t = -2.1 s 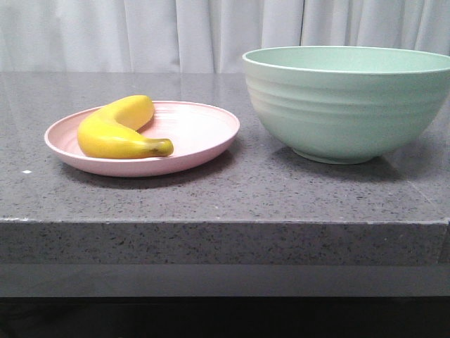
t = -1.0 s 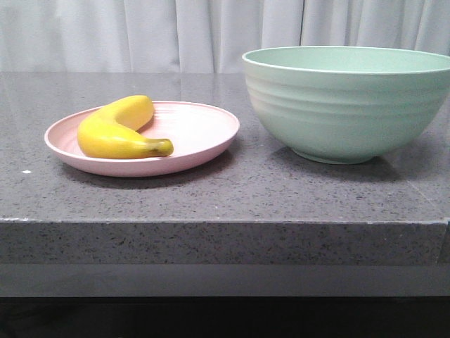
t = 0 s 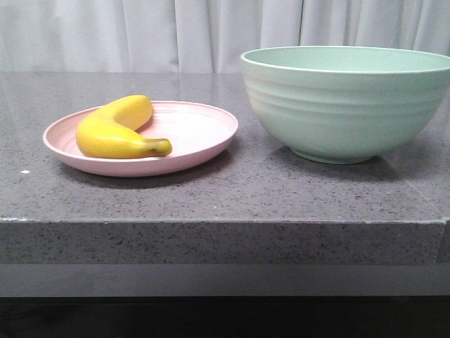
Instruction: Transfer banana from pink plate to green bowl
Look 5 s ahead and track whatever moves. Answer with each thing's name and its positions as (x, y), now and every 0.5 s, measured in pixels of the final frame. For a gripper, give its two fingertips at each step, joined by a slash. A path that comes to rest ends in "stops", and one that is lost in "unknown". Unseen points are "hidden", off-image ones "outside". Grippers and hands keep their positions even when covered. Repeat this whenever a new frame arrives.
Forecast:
yellow banana: (118, 129) (118, 129) (118, 129) (118, 129) (118, 129) (119, 114) (141, 33) hidden hidden hidden (328, 7)
robot's left gripper: outside outside outside (21, 65)/(77, 66) (72, 130)/(120, 133) (89, 134)/(119, 137) (125, 52)/(149, 51) outside outside outside outside

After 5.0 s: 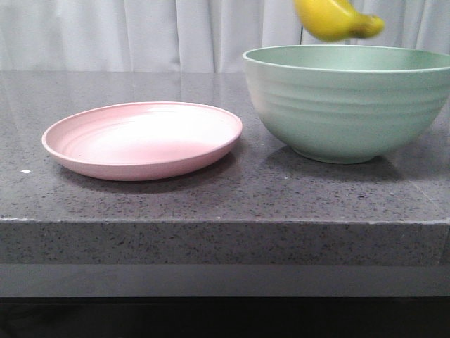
yellow banana: (328, 7) (323, 70) (321, 74) (319, 79) stops
robot's right gripper: outside (310, 14)/(333, 18) (305, 14)/(336, 20) outside outside outside outside outside stops

